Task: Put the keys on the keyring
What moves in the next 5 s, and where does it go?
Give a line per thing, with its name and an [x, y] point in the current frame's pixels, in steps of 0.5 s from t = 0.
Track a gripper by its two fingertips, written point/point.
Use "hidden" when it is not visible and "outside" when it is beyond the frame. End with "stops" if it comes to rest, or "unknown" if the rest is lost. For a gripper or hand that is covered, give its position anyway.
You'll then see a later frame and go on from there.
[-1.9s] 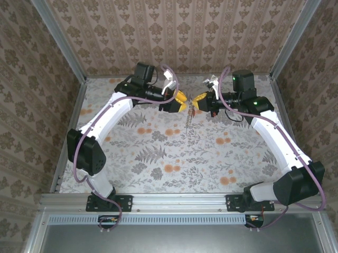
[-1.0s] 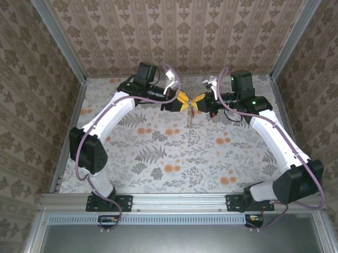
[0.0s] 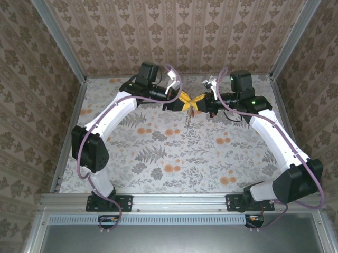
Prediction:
metal keyring holder: [189, 116] [190, 116] [190, 116] [188, 115] [187, 113] [188, 111] [190, 110] [189, 109] [188, 110] [187, 110] [187, 108]
key with red tag: [192, 112] [193, 112] [193, 111] [193, 108] [192, 105] [192, 103] [192, 103] [192, 103] [192, 103] [192, 99] [192, 99]
robot's left gripper: [190, 102]/[190, 106] [191, 104]/[191, 104] [191, 103]/[191, 103] [189, 99]/[189, 99] [189, 97]/[189, 97] [190, 96]/[190, 96] [190, 96]/[190, 96] [189, 94]/[189, 94] stops
robot's right gripper: [192, 103]/[192, 103] [192, 103]/[192, 103] [193, 103]/[196, 98] [196, 107]/[201, 102] [189, 109]/[195, 103] [190, 108]/[195, 103] [190, 107]/[195, 102] [193, 109]/[199, 103] [191, 108]/[197, 101] [191, 103]/[193, 101] [193, 103]/[193, 103]

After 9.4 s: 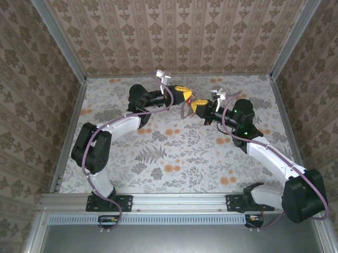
robot's right gripper: [192, 104]/[192, 104] [192, 104]/[192, 104] [192, 105]/[192, 105] [192, 105]/[192, 105] [192, 105]/[192, 105] [192, 107]/[192, 106] [191, 109]/[191, 109] [190, 112]/[194, 109] [194, 110]/[201, 105] [193, 109]/[200, 104] [192, 106]/[195, 104]

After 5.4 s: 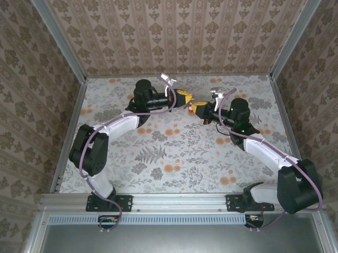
metal keyring holder: [190, 105] [190, 107] [190, 109] [190, 112] [189, 112] [188, 112] [188, 112] [188, 112] [187, 113] [186, 115] [187, 117]
robot's left gripper: [191, 97]/[191, 97] [191, 97]/[191, 97] [191, 97]/[191, 97] [187, 98]/[187, 98] [188, 98]/[188, 98] [191, 98]/[191, 98] [191, 98]/[191, 98] [191, 99]/[191, 99] [191, 99]/[191, 100] [185, 97]/[187, 101] [182, 94]/[184, 100]
robot's right gripper: [192, 106]/[192, 105] [193, 109]/[197, 105] [196, 107]/[201, 104] [203, 97]/[207, 96] [199, 97]/[202, 95] [193, 98]/[194, 96] [193, 97]/[193, 97] [193, 99]/[193, 98] [192, 100]/[193, 100] [192, 101]/[192, 101] [192, 103]/[192, 103]

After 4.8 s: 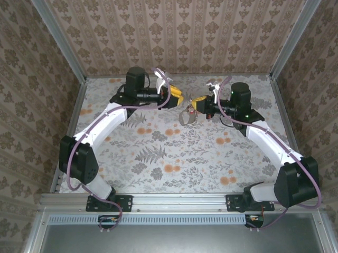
metal keyring holder: [188, 115] [187, 119] [185, 123] [184, 123] [186, 123] [188, 122] [187, 122] [187, 119] [187, 117] stops
key with red tag: [191, 110] [190, 114] [189, 117] [189, 118] [189, 116] [190, 116] [191, 115] [191, 112] [191, 110] [190, 108] [191, 107]
robot's left gripper: [181, 94]/[183, 99] [182, 101]/[184, 106] [186, 104]/[187, 109] [187, 108]/[187, 110] [187, 109]/[187, 110] [187, 108]/[187, 109] [187, 107]/[187, 108] [188, 106]/[188, 106] [187, 103]/[187, 103] [187, 100]/[187, 100] [188, 100]/[188, 100]
robot's right gripper: [192, 102]/[192, 102] [190, 107]/[190, 107] [189, 110]/[189, 110] [189, 110]/[189, 110] [189, 110]/[189, 109] [189, 109]/[189, 109] [189, 107]/[189, 107] [189, 105]/[193, 101] [201, 105]/[207, 102] [194, 109]/[200, 105] [190, 108]/[195, 104]

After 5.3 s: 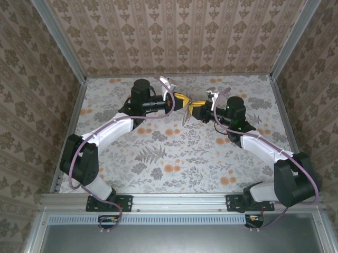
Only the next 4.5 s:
robot's right gripper: [189, 107]/[192, 105] [188, 109]/[189, 108] [188, 111]/[188, 111] [191, 111]/[191, 111] [192, 109]/[192, 109] [192, 108]/[192, 107] [193, 104]/[193, 104] [193, 104]/[194, 103] stops

